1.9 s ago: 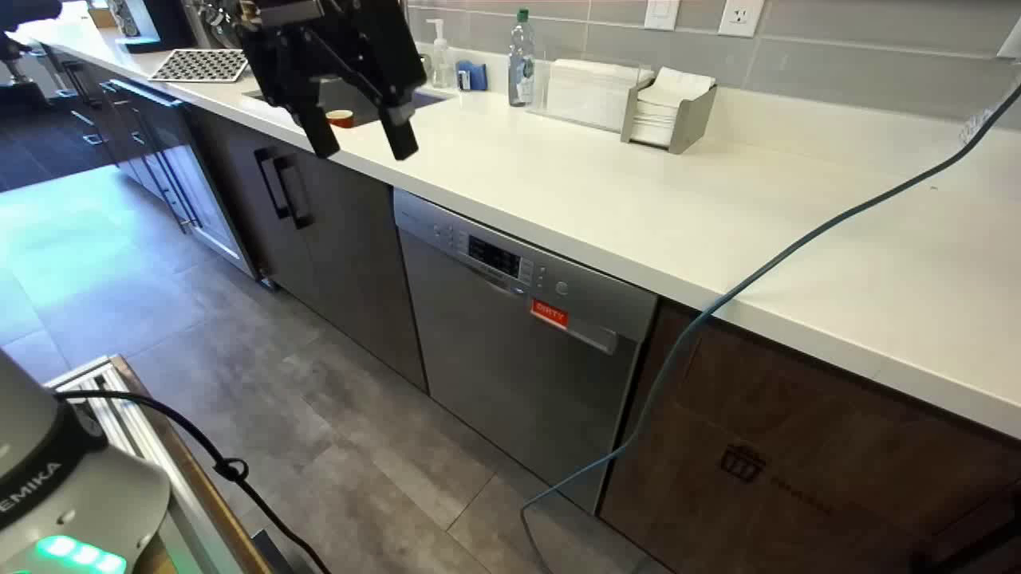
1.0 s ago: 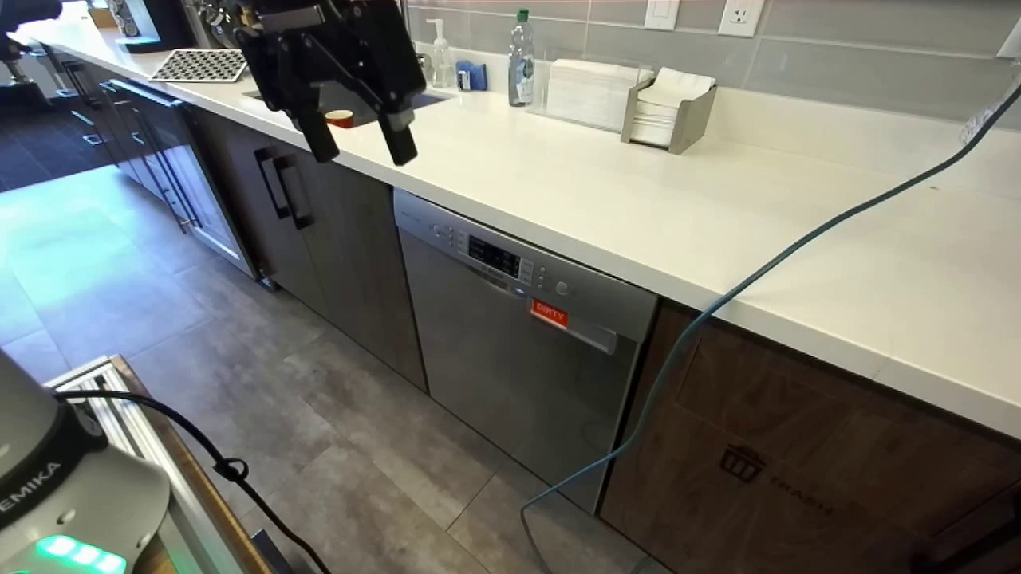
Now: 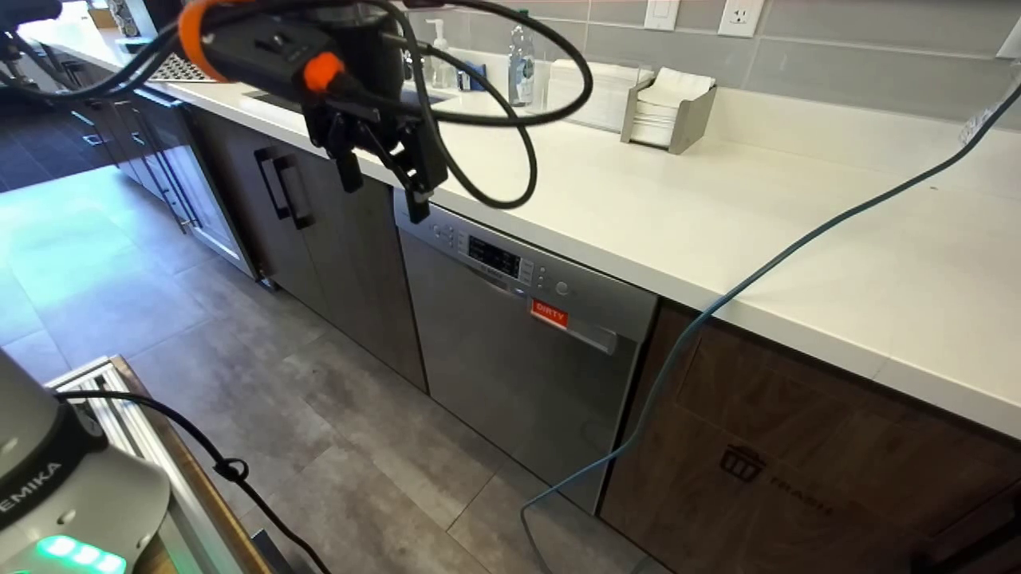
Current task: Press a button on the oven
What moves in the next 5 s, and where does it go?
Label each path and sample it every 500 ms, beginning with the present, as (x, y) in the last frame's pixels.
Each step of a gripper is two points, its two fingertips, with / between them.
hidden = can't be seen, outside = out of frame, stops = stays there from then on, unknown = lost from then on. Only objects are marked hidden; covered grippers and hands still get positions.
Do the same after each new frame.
gripper: (421, 218)/(361, 191) (436, 240)/(388, 199) (446, 248)/(403, 205) (449, 257)/(410, 210) (454, 276)/(430, 221) (479, 283)/(466, 225) (495, 293)/(491, 260) (512, 283)/(512, 281) (534, 290)/(534, 289) (551, 291)/(551, 291) (558, 290)/(558, 290)

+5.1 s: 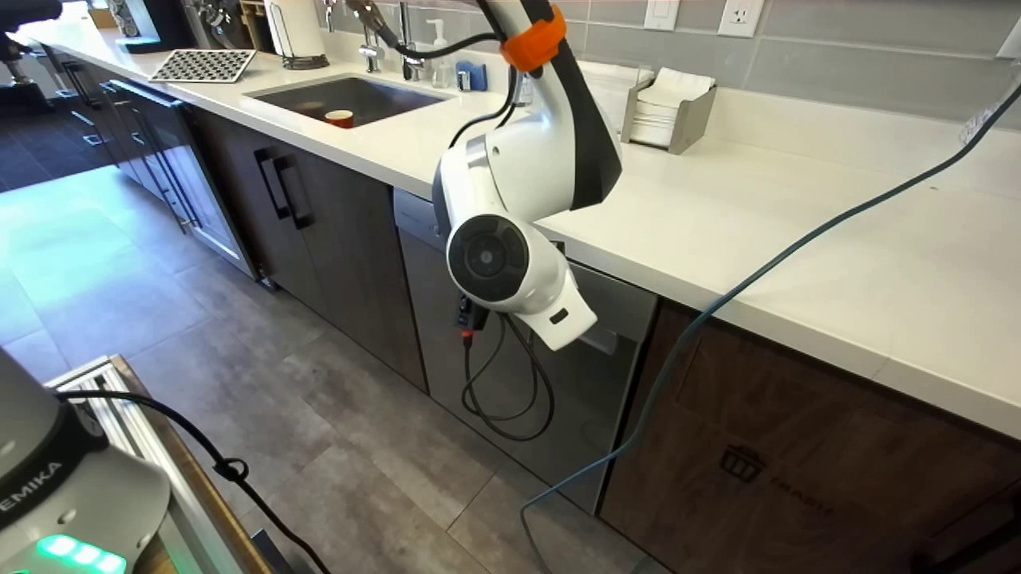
gripper: (559, 291)/(559, 290) (559, 293)/(559, 292) (554, 289)/(554, 289) (555, 289)/(555, 289) (556, 289)/(556, 289) (556, 289)/(556, 288) (556, 289)/(556, 288) (556, 289)/(556, 288) (556, 289)/(556, 289) (573, 299)/(573, 297) (563, 339)/(561, 307)

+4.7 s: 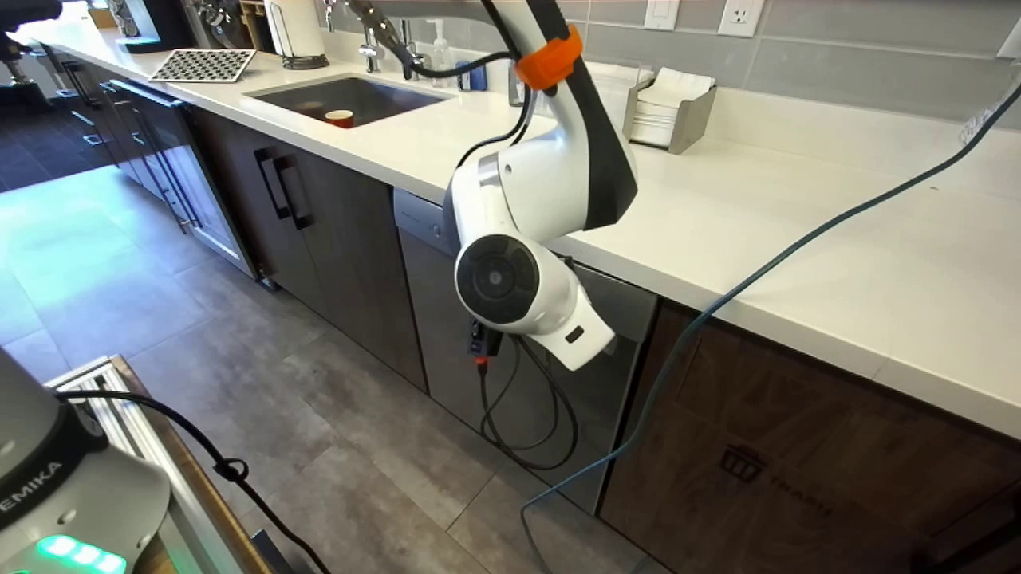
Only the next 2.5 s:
gripper: (570, 317)/(571, 302) (557, 359)/(550, 314) (543, 383)/(520, 329) (527, 359)/(491, 314) (517, 338)/(475, 299) (506, 313)/(459, 278)

